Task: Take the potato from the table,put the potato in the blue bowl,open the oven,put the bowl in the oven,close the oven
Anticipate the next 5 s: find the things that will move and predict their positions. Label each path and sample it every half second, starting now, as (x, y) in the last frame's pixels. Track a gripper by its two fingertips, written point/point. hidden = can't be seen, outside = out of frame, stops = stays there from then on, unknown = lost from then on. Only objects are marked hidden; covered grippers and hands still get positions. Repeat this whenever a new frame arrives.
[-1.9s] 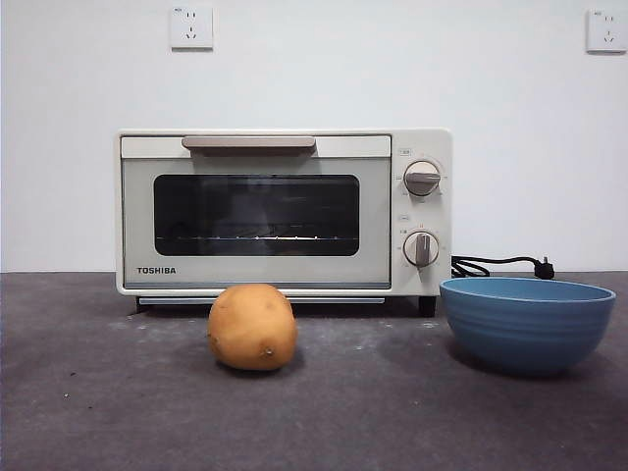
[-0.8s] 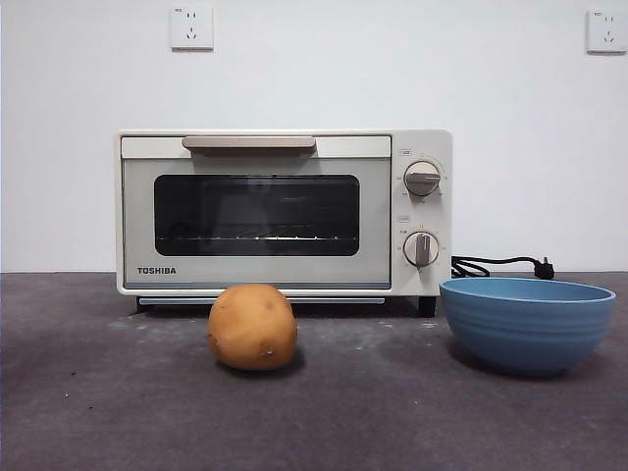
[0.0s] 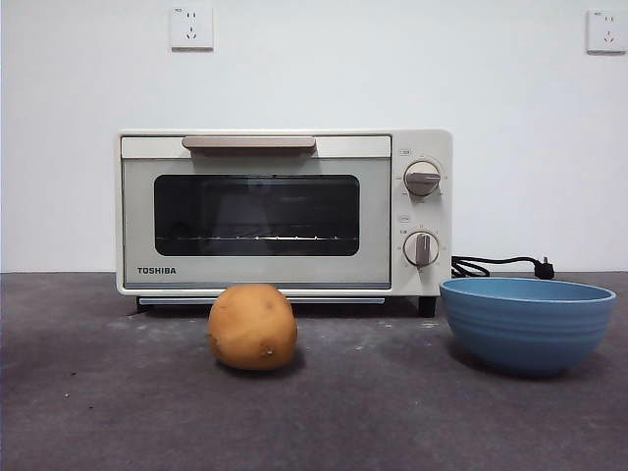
orange-brown potato: (252, 327) (252, 327) (252, 327) (252, 327) (252, 327) (289, 263) (416, 168) (523, 258) (518, 307) (518, 318) (518, 319)
right gripper: outside (540, 0)/(575, 17) (371, 74)/(444, 113) (227, 189)/(329, 227) (197, 301)/(295, 304) (247, 258)/(330, 253) (374, 163)/(455, 154) (477, 257)/(557, 242) (473, 303)/(546, 298) (460, 260)/(549, 261) (560, 79)/(625, 86)

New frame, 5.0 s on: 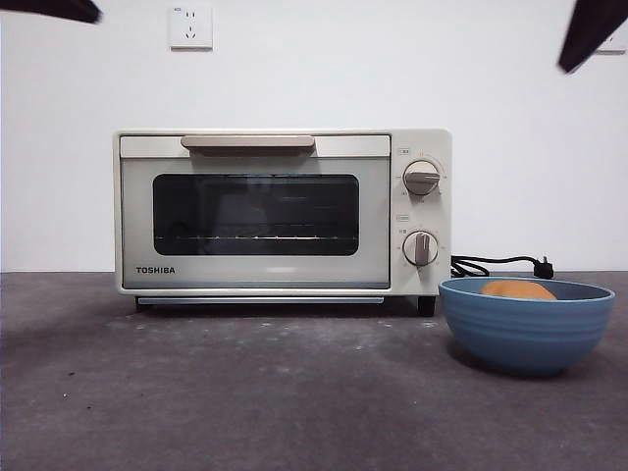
orange-brown potato: (518, 319) (518, 319) (518, 319) (518, 319) (518, 319) (518, 319) (519, 313) (492, 274) (356, 206) (292, 192) (291, 206)
blue bowl: (527, 324) (527, 324) (527, 324) (527, 324) (527, 324) (527, 324) (529, 318) (506, 282) (364, 215) (296, 201) (294, 212)
oven door with glass window: (256, 212) (256, 212) (254, 216) (243, 235) (237, 301) stops
left gripper: (97, 20)/(100, 15) (201, 99)/(205, 95) (222, 149)/(227, 146) (225, 206)/(232, 200) (206, 61)/(211, 56) outside outside outside outside outside outside
right gripper: (564, 71)/(626, 79) (593, 52)/(626, 61) (593, 52)/(626, 61) (594, 52)/(626, 61) (588, 76)/(626, 86) (576, 250)/(626, 260) (582, 315)/(619, 323) (568, 282)/(588, 286) (422, 213)/(434, 217) (348, 198)/(355, 202) (342, 201)/(353, 210)

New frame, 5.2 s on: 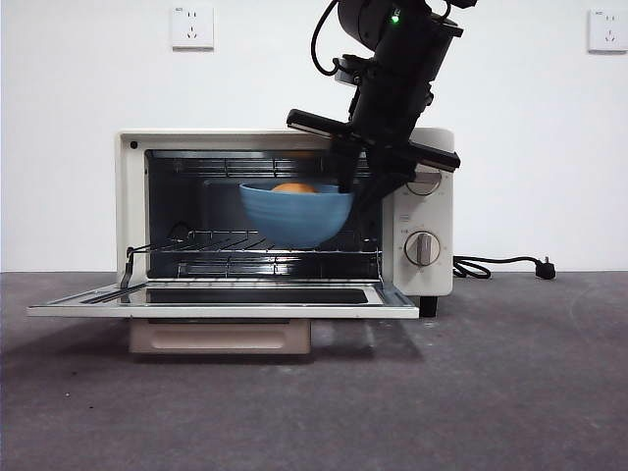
blue bowl: (296, 214) (295, 216) (295, 216) (295, 216) (295, 216) (295, 216) (295, 216) (295, 216) (296, 210) (298, 201) (299, 202)
oven door with glass window: (237, 301) (237, 301) (237, 301) (237, 301) (237, 301) (237, 301) (237, 301) (237, 301) (238, 283) (240, 252) (249, 225)
left gripper: outside outside outside outside (38, 107)/(43, 102) (31, 240)/(36, 235) (42, 326)/(47, 320) (63, 339)/(68, 333) (82, 319)/(87, 313) (101, 283)/(105, 278) (118, 229)/(121, 224)
right gripper: (344, 197)/(357, 209) (334, 189)/(367, 208) (346, 153)/(381, 163) (368, 99)/(404, 113) outside outside outside outside outside outside outside

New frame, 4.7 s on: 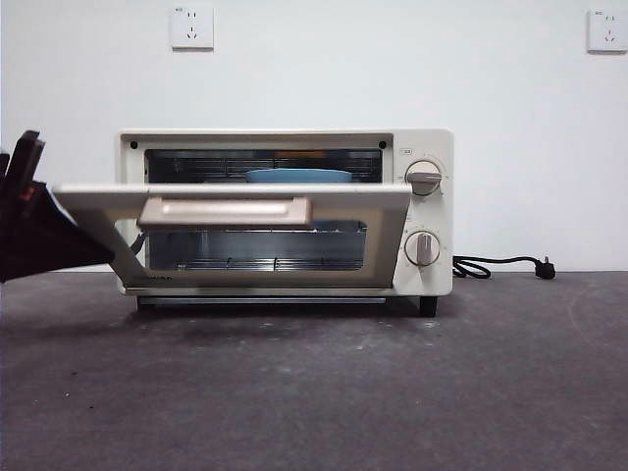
oven door with glass window: (243, 235) (254, 216) stops
left gripper: (110, 261)/(114, 256) (125, 201)/(128, 196) (121, 153)/(124, 149) (100, 71)/(104, 66) outside outside outside outside outside outside outside

